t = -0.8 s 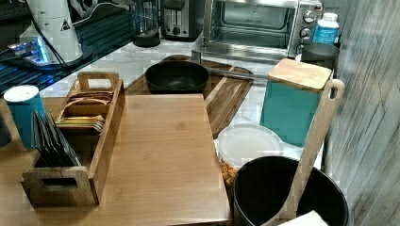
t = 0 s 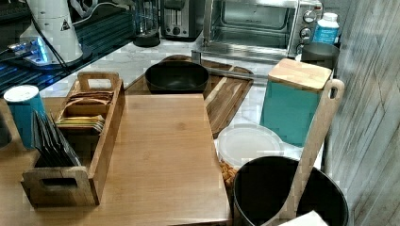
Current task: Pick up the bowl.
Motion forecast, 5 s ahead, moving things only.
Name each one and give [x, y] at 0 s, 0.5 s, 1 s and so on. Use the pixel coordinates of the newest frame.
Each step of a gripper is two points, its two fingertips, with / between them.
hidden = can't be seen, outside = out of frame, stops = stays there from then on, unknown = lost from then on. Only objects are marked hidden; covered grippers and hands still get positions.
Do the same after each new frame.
black bowl: [177, 78] [177, 78] [177, 78] [177, 78] [177, 78] [177, 78] [177, 78] [179, 77] [182, 71] hidden hidden
robot gripper: outside outside [131, 36]/[169, 29] [129, 47]/[167, 40] [127, 65]/[164, 57] [124, 83]/[161, 75] [135, 88]/[157, 82] [147, 88]/[154, 84] [151, 77]/[157, 73] outside outside

